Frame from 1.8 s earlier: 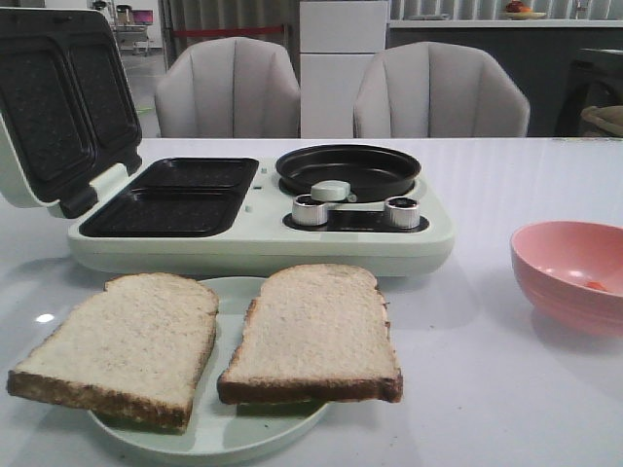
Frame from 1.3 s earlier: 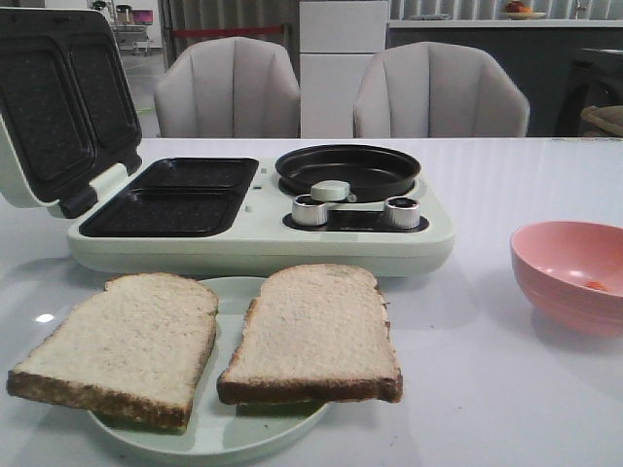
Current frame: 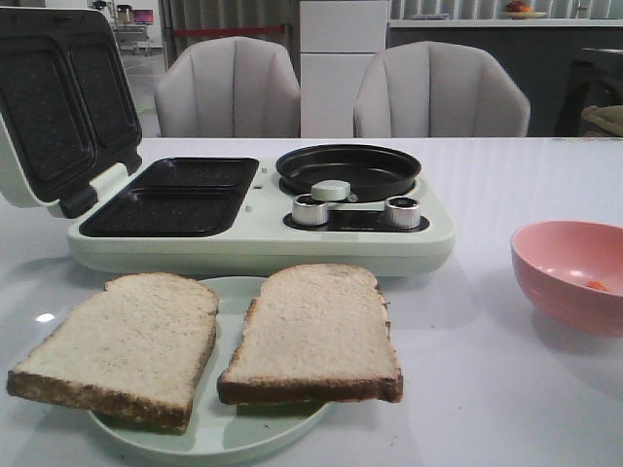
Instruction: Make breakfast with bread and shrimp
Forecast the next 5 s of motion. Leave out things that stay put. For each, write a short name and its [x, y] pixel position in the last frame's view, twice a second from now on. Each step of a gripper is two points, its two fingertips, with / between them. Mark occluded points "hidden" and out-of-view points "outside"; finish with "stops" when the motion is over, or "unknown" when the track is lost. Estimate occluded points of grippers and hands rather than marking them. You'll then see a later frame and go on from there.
bread slice: [121, 348] [121, 348] [121, 348] [121, 348] [121, 348] [137, 332] [147, 238] [160, 107] [197, 56] [215, 127] [210, 147]
robot's left gripper: outside outside outside outside [43, 299]/[33, 390] [68, 309]/[65, 355] [61, 275]/[61, 301] outside/[44, 21] outside/[112, 13] [160, 90]/[166, 104] [155, 118]/[161, 134]

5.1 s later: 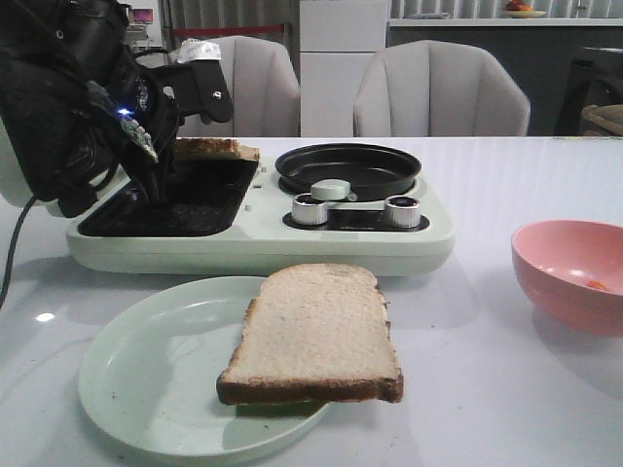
bread slice: [209, 151] [206, 163] [202, 169] stops
bread slice: [313, 334] [313, 334] [313, 334] [313, 334] [313, 334] [313, 334] [313, 334] [313, 334] [313, 334] [312, 335] [305, 345]
robot's left gripper: [149, 115]/[158, 135] [124, 93]/[144, 137] [115, 102]/[139, 148] [64, 21]/[116, 44] outside outside stops
robot's right gripper: outside outside outside outside outside outside outside [417, 304]/[490, 329] [341, 319]/[403, 338] [337, 323]/[389, 339] [347, 327]/[376, 336]

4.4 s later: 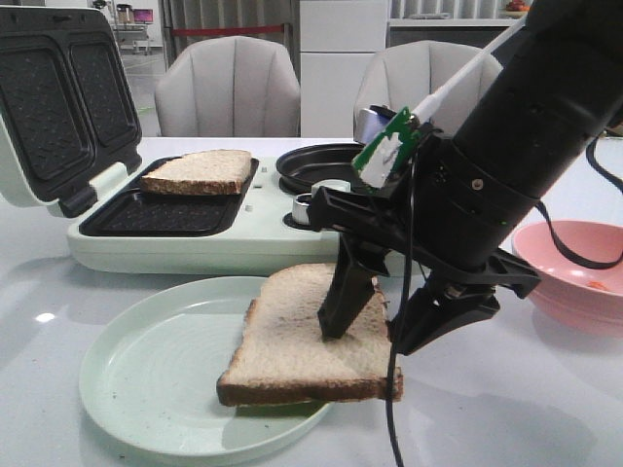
bread slice: [313, 334] [306, 344] [259, 273] [203, 185] [170, 149] [168, 186] [167, 194] stops
robot's right gripper: [334, 321]/[392, 339] [347, 327]/[376, 336] [339, 228]/[368, 240] [238, 74]/[266, 91] [194, 133]/[216, 144] [182, 152]/[236, 177] [216, 70]/[269, 89] outside outside outside outside

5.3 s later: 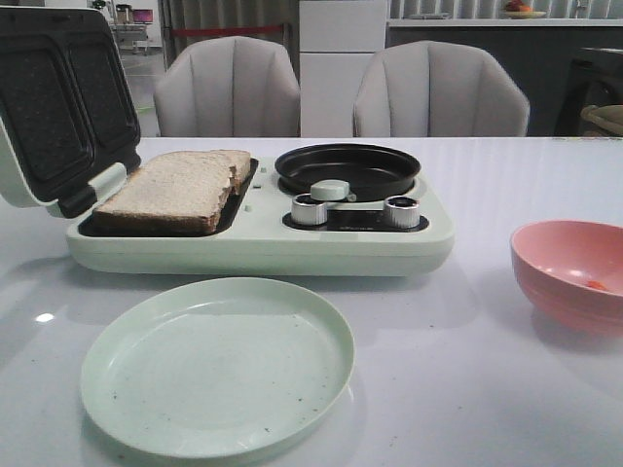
mint green sandwich maker lid: [60, 109] [60, 109] [63, 108] [69, 105] [158, 151] [163, 159] stops
robot's left gripper: outside outside outside outside [45, 14]/[57, 9] outside outside outside stops

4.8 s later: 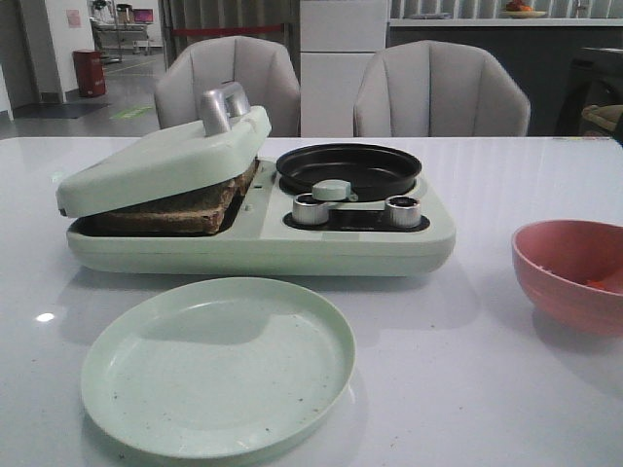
pink bowl: [582, 277] [575, 272] [553, 235] [465, 58] [396, 30] [373, 79] [370, 41] [371, 6] [371, 22] [375, 33] hidden
shrimp: [598, 288] [589, 284] [563, 248] [473, 76] [406, 55] [348, 136] [319, 179] stops
shrimp: hidden hidden hidden [461, 94] [396, 74] [373, 125] [366, 91] [364, 42] [366, 65] [370, 84] hidden
robot's right gripper: outside outside outside [522, 7]/outside outside [381, 18]/outside outside outside [391, 18]/outside outside outside

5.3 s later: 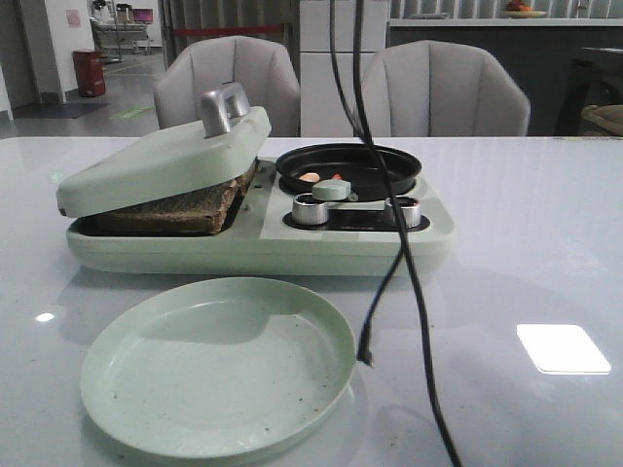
pink bowl: hidden [387, 4] hidden [382, 23] [399, 5] [543, 57] [594, 279] [594, 285] [594, 290] stops
shrimp: [319, 179] [319, 179] [319, 179] [316, 178] [308, 178] stops
shrimp: hidden [382, 39] hidden [337, 171] [317, 170] stops

